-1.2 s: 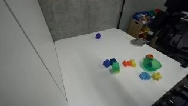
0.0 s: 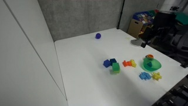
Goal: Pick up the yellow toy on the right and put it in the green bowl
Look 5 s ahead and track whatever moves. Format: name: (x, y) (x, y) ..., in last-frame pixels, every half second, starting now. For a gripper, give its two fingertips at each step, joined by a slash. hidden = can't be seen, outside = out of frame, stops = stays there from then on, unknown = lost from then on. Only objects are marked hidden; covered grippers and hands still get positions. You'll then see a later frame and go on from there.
yellow spiky toy: (157, 76) (157, 76) (157, 76) (157, 76) (157, 76) (157, 76) (157, 76) (156, 76) (154, 73) (151, 70) (153, 61)
light blue toy: (145, 76) (145, 76) (145, 76) (145, 76) (145, 76) (145, 76) (145, 76) (144, 75) (142, 74) (140, 73) (142, 78)
gripper: (154, 45)/(144, 47) (155, 54)/(145, 56) (159, 62)/(149, 63) (159, 63)/(149, 64) (162, 67)/(151, 68) (164, 70)/(154, 71) (165, 73)/(155, 73) (161, 75)/(157, 75) (158, 76)/(157, 76) (155, 69)/(154, 69) (157, 59)/(155, 59)

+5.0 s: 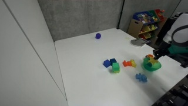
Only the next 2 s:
yellow spiky toy: (153, 61) (151, 65) stops
gripper: (157, 59)/(155, 59) (162, 55)/(157, 55) (167, 54)/(156, 53) (174, 51)/(163, 51) (185, 39)/(173, 43)

